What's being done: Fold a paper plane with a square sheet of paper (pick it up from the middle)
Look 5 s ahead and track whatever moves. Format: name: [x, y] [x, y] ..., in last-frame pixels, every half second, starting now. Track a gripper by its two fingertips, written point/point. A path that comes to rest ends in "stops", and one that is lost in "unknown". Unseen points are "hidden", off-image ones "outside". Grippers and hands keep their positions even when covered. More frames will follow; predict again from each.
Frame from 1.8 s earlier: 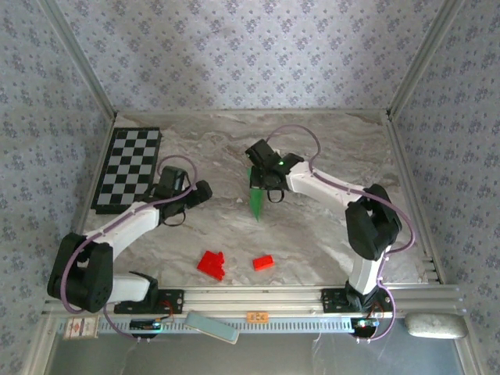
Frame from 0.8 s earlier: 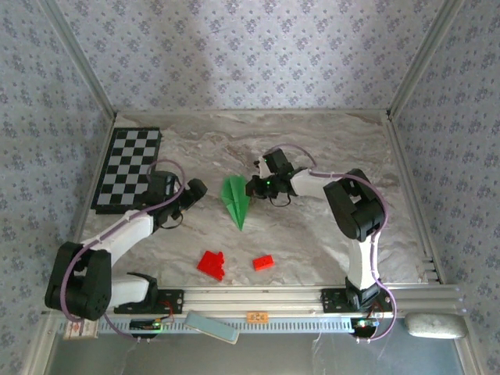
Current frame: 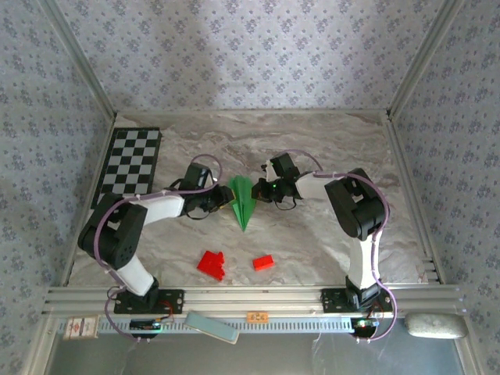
green paper plane: [242, 199] [242, 199] [241, 199] [243, 200] [244, 200] [245, 201] [246, 201] [247, 201] [247, 200] [245, 187] [244, 164]
robot's left gripper: [229, 201]/[233, 198] [229, 200]/[229, 200] [221, 202]/[226, 199] [230, 205]/[237, 200] [238, 207]/[243, 204] [242, 209]/[248, 205] [242, 211]/[248, 208] [243, 211]/[248, 209] [244, 211]/[245, 211] [242, 191]/[242, 191] [240, 168]/[240, 168]
robot's right gripper: [252, 196]/[252, 196] [254, 197]/[254, 197] [254, 195]/[254, 196] [253, 196]/[254, 196] [253, 196]/[254, 197] [253, 196]/[254, 196] [253, 196]/[254, 196] [251, 197]/[253, 198] [252, 196]/[256, 198] [276, 177]/[290, 182] [290, 173]/[307, 179]

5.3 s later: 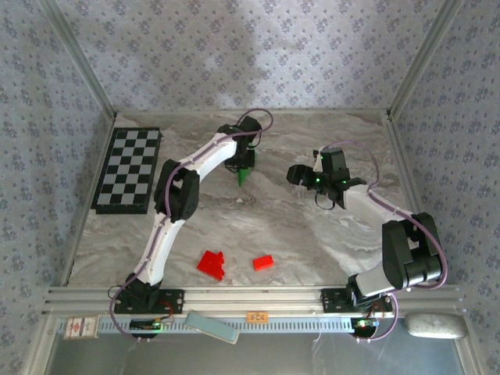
robot's left gripper: [241, 167]/[241, 167] [235, 170]/[240, 170] [234, 171]/[240, 172] [230, 171]/[240, 172] [232, 169]/[242, 170] [233, 168]/[244, 168] [234, 167]/[247, 167] [234, 161]/[247, 160] [217, 141]/[236, 139] [145, 175]/[175, 167] [121, 201]/[149, 190]
robot's right gripper: [290, 174]/[307, 180] [289, 175]/[306, 181] [289, 175]/[305, 181] [289, 176]/[305, 183] [288, 177]/[304, 184] [288, 177]/[304, 184] [288, 177]/[304, 184] [288, 177]/[304, 184] [295, 166]/[315, 171] [329, 160]/[358, 168] [340, 183]/[369, 190]

